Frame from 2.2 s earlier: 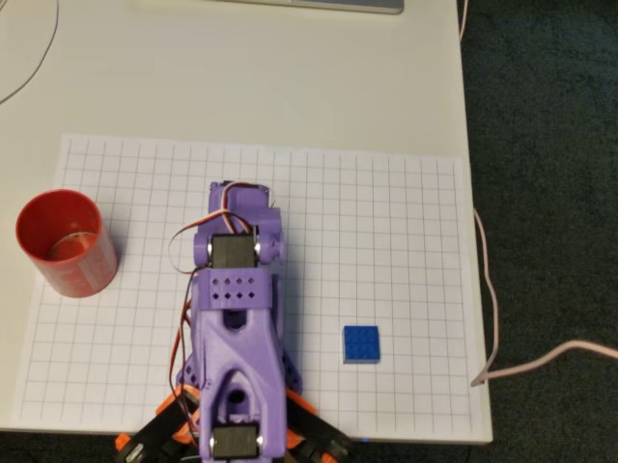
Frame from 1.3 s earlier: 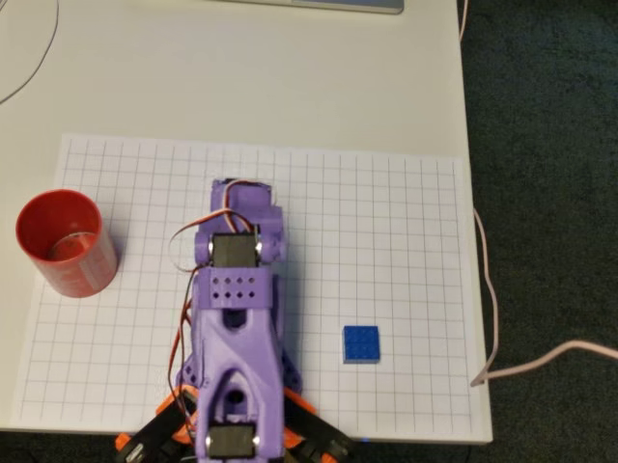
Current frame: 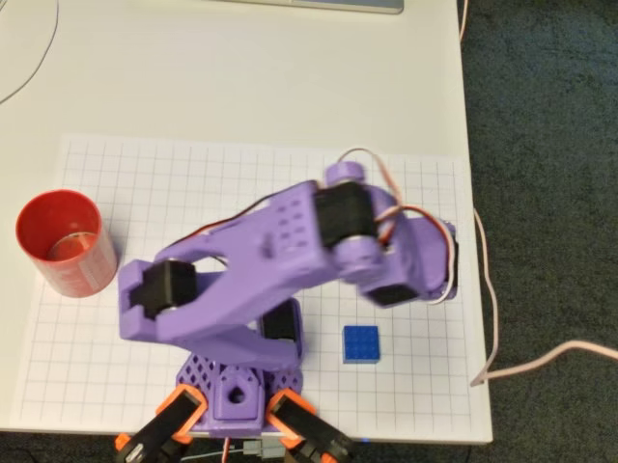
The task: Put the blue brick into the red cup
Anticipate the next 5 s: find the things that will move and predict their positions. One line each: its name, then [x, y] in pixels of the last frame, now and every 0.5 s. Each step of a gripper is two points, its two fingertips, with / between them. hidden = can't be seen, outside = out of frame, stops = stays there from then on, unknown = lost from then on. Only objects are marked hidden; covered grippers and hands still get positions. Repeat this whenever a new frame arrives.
blue brick: [361, 344] [361, 344] [361, 344] [361, 344] [361, 344] [361, 344] [363, 345] [381, 353] [429, 292] [482, 192] hidden
gripper: [436, 294]/[436, 294] [390, 302]/[390, 302] [355, 327]/[355, 327] [352, 327]/[352, 327] [347, 328]/[383, 345] [337, 322]/[435, 373] [334, 332]/[390, 361] [345, 331]/[367, 342] [440, 312]/[466, 320] [406, 109]/[428, 89] [145, 68]/[141, 36]

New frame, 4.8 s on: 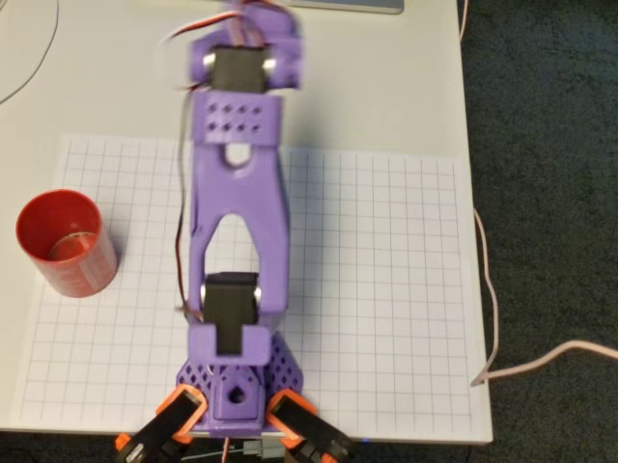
gripper: [254, 52]/[260, 23] [61, 165]/[45, 134] outside [43, 233]/[25, 206] [56, 236]/[39, 209] [58, 245]/[2, 168] [53, 230]/[52, 229] [188, 61]/[188, 61] [237, 109]/[237, 109] [232, 181]/[232, 181] [232, 181]/[232, 181]

